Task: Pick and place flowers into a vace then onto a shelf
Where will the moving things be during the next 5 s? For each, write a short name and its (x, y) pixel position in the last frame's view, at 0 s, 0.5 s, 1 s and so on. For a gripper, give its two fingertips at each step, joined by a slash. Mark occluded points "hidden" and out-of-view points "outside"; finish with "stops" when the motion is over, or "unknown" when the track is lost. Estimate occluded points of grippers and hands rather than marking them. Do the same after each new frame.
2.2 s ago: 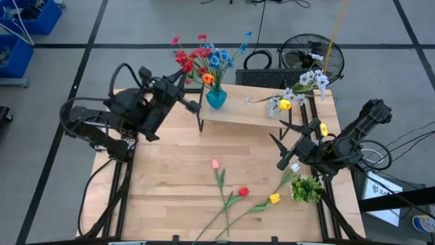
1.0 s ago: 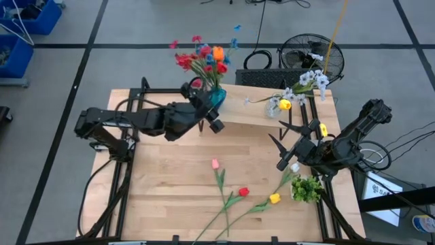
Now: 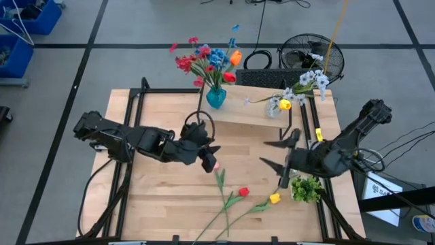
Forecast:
red tulip: (228, 205) (228, 205) (228, 205) (228, 202) (228, 190) (228, 183) (228, 181) (223, 178) (230, 147) (238, 129) (244, 131)
robot's left gripper: (215, 140)/(220, 147) (211, 140)/(217, 147) (207, 144)/(211, 152) (206, 140)/(210, 148) (220, 147)/(224, 154) (238, 169)/(239, 177) (241, 173)/(241, 176) (230, 177)/(230, 178) (235, 134)/(235, 134) (242, 125)/(242, 126) (244, 129)/(245, 131)
robot's right gripper: (260, 156)/(264, 142) (246, 174)/(247, 163) (244, 194)/(242, 184) (244, 193)/(244, 188) (250, 176)/(250, 176) (251, 172)/(251, 171) (250, 172)/(250, 171) (250, 176)/(251, 167) (237, 172)/(238, 161) (229, 142)/(231, 130) (229, 139)/(230, 136)

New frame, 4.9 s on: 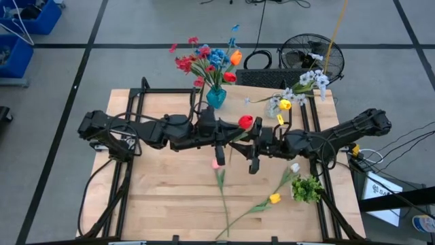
red tulip: (241, 132) (255, 127) (272, 125) (291, 119) (310, 99) (328, 91) (338, 96) (348, 107) (326, 133) (300, 140) (310, 126)
robot's left gripper: (244, 128)/(245, 130) (242, 128)/(244, 135) (216, 106)/(219, 116) (212, 103)/(216, 112) (212, 103)/(216, 112) (212, 108)/(216, 117) (212, 114)/(216, 123) (212, 114)/(216, 123) (212, 114)/(216, 123) (212, 114)/(216, 123) (221, 120)/(224, 129)
robot's right gripper: (229, 141)/(230, 135) (231, 140)/(231, 139) (269, 119)/(269, 118) (282, 107)/(283, 106) (296, 89)/(296, 89) (304, 83)/(305, 82) (320, 80)/(320, 80) (318, 101)/(318, 100) (301, 128)/(301, 127) (287, 128)/(288, 127) (290, 116)/(290, 116)

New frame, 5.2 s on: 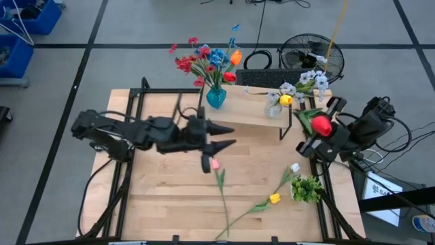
red tulip: (313, 122) (301, 115) (295, 120) (289, 118) (281, 104) (279, 100) (277, 96) (276, 96) (278, 102) (283, 104) (289, 103)
robot's left gripper: (235, 130)/(236, 140) (265, 125)/(265, 125) (280, 106)/(280, 106) (275, 84)/(275, 84) (272, 77)/(272, 77) (273, 80)/(273, 80) (272, 80)/(273, 80) (272, 82)/(273, 83) (261, 81)/(264, 86) (234, 70)/(238, 76) (226, 72)/(229, 79)
robot's right gripper: (295, 111)/(295, 110) (290, 110)/(290, 109) (282, 117)/(283, 117) (280, 114)/(281, 114) (274, 99)/(274, 98) (271, 92)/(271, 91) (273, 90)/(273, 89) (273, 89)/(273, 88) (274, 91)/(281, 87) (276, 97)/(284, 91) (288, 97)/(296, 90)

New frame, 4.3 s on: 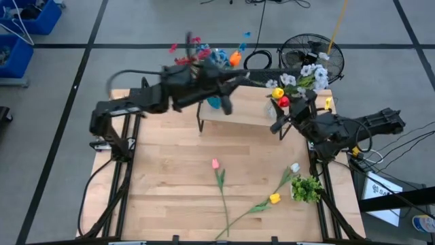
red tulip: (281, 104) (287, 103) stops
pink tulip: (221, 187) (221, 187) (221, 187) (221, 187) (221, 187) (221, 187) (221, 187) (221, 187) (220, 186) (219, 180) (220, 158)
robot's left gripper: (243, 72)/(246, 78) (226, 71)/(229, 78) (228, 73)/(230, 80) (228, 83)/(230, 91) (228, 88)/(231, 95) (209, 160)/(211, 165) (206, 170)/(210, 171) (210, 158)/(214, 159) (210, 162)/(213, 163) (214, 161)/(214, 161) (215, 117)/(215, 118)
robot's right gripper: (272, 98)/(279, 92) (286, 96)/(293, 89) (286, 100)/(296, 93) (285, 105)/(300, 93) (289, 103)/(303, 89) (284, 163)/(287, 142) (279, 175)/(278, 157) stops

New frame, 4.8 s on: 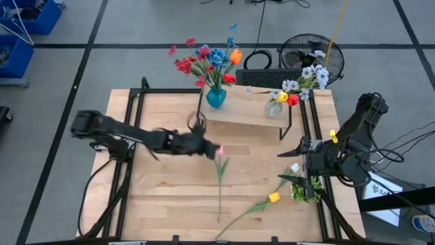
pink tulip: (220, 172) (219, 137) (217, 102) (216, 73) (217, 66) (219, 65) (222, 65) (217, 69) (210, 75) (208, 79) (210, 83)
robot's left gripper: (220, 148)/(220, 148) (197, 87)/(197, 88) (214, 76)/(214, 76) (216, 58)/(216, 58) (216, 48)/(216, 48) (217, 42)/(217, 43) (226, 45)/(226, 45) (210, 59)/(211, 59) (204, 66)/(205, 67) (207, 70)/(217, 75) (206, 87)/(218, 95)
robot's right gripper: (279, 175)/(278, 156) (275, 169)/(276, 151) (275, 169)/(276, 151) (275, 169)/(276, 151) (276, 169)/(276, 151) (276, 169)/(276, 151) (275, 169)/(276, 151) (276, 169)/(276, 151) (275, 169)/(276, 151) (275, 170)/(276, 152) (270, 183)/(269, 165)

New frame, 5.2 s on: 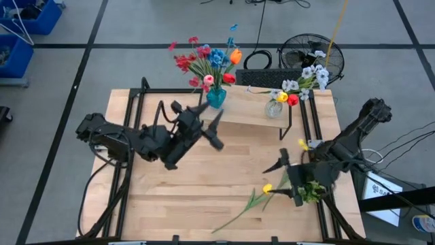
yellow tulip: (251, 204) (251, 204) (250, 205) (248, 203) (243, 197) (243, 197) (246, 201) (247, 202) (247, 183) (239, 138) (251, 86)
robot's left gripper: (213, 101)/(224, 110) (214, 127)/(223, 140) (213, 130)/(222, 143) (215, 131)/(223, 145) (233, 148)/(237, 158) (255, 174)/(258, 181) (256, 179)/(258, 184) (256, 178)/(256, 178) (251, 180)/(251, 180) (230, 118)/(230, 118) (235, 65)/(235, 65)
robot's right gripper: (267, 190)/(263, 173) (267, 196)/(259, 184) (269, 195)/(263, 185) (269, 184)/(267, 181) (267, 176)/(267, 176) (255, 176)/(255, 176) (255, 177)/(254, 176) (255, 177)/(254, 176) (260, 176)/(258, 167) (264, 183)/(263, 175) (258, 188)/(257, 180)

